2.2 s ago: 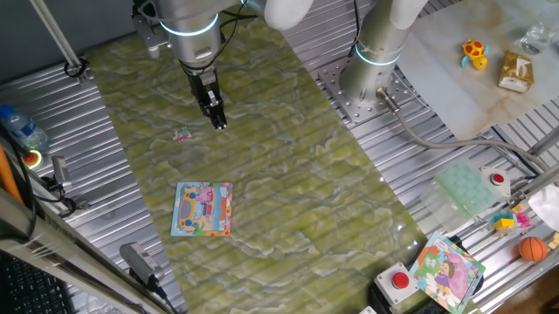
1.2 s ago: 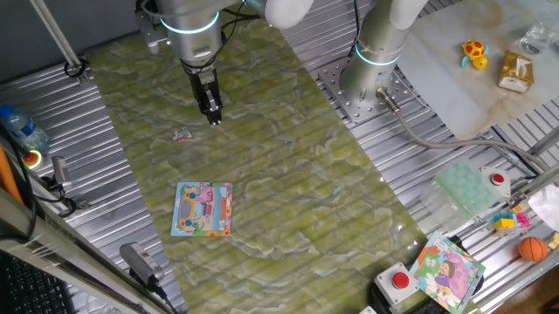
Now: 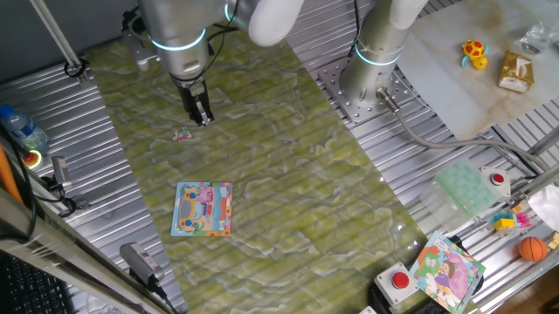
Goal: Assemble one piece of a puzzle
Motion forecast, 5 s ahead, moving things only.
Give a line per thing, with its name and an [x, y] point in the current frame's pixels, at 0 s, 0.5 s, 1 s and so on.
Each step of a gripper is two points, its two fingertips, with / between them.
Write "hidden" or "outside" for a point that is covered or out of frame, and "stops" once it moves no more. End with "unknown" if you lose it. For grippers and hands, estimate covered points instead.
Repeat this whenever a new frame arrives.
gripper: [201, 126]/[201, 126] [195, 133]/[195, 133] [188, 141]/[188, 141] [187, 141]/[187, 141] [187, 141]/[187, 141] [183, 139]/[183, 139] [181, 141]/[180, 140] [183, 138]/[174, 129] stops

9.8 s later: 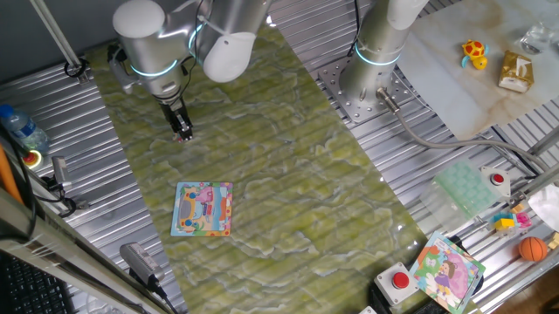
small colorful puzzle piece: [183, 134] [183, 134] [187, 140] [193, 148] [198, 156] [193, 163] [193, 163] [192, 166] [193, 174] [194, 183] [194, 188]
gripper: [186, 139]/[181, 130] [186, 138]/[180, 129] [186, 136]/[179, 127] [196, 147]/[187, 140] [205, 157]/[194, 151] [199, 164]/[188, 158] [200, 163]/[188, 158] [200, 165]/[188, 160] [201, 173]/[189, 169] [199, 183]/[187, 178] [200, 187]/[188, 183]

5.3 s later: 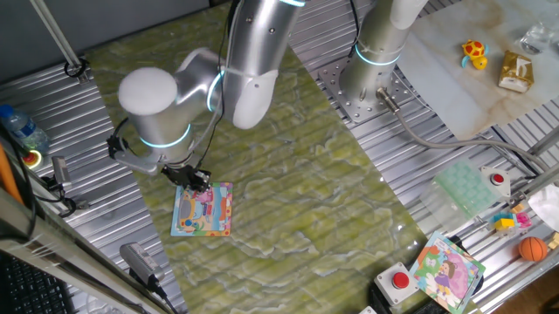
small colorful puzzle piece: [194, 191] [194, 191] [195, 190] [199, 193] [204, 196] stops
gold tissue pack: [516, 72] [522, 77] [527, 83] [533, 89] hidden hidden hidden hidden hidden hidden hidden
gripper: [200, 191]/[187, 187] [200, 191]/[187, 187] [201, 190]/[188, 186] [203, 190]/[190, 188] [211, 197]/[197, 195] [206, 194]/[192, 192] [207, 193]/[194, 192] [209, 194]/[196, 193] stops

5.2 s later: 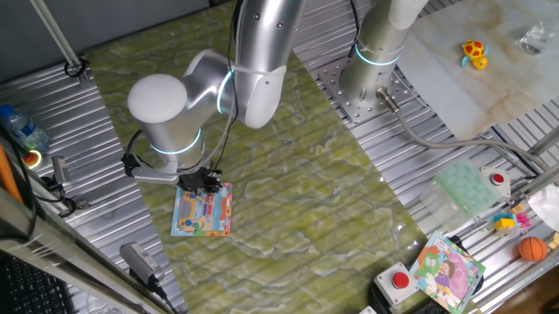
gripper: [212, 193]/[199, 192] [212, 192]/[199, 191] [212, 192]/[199, 191] [212, 192]/[199, 191] [212, 192]/[199, 191] [212, 192]/[198, 191] [213, 190]/[198, 189] [215, 184]/[201, 183] [216, 181]/[202, 180] stops

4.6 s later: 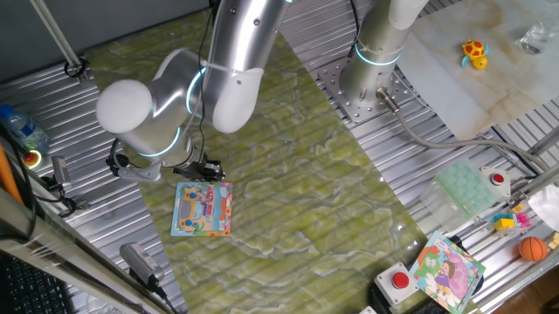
gripper: [218, 180]/[204, 179] [219, 180]/[206, 179] [221, 181]/[207, 180] [222, 182]/[208, 181] [223, 184]/[209, 182] [223, 185]/[210, 183] [223, 185]/[209, 183] [222, 185]/[209, 182] [222, 184]/[209, 181] [219, 191]/[206, 188] [219, 195]/[206, 192]

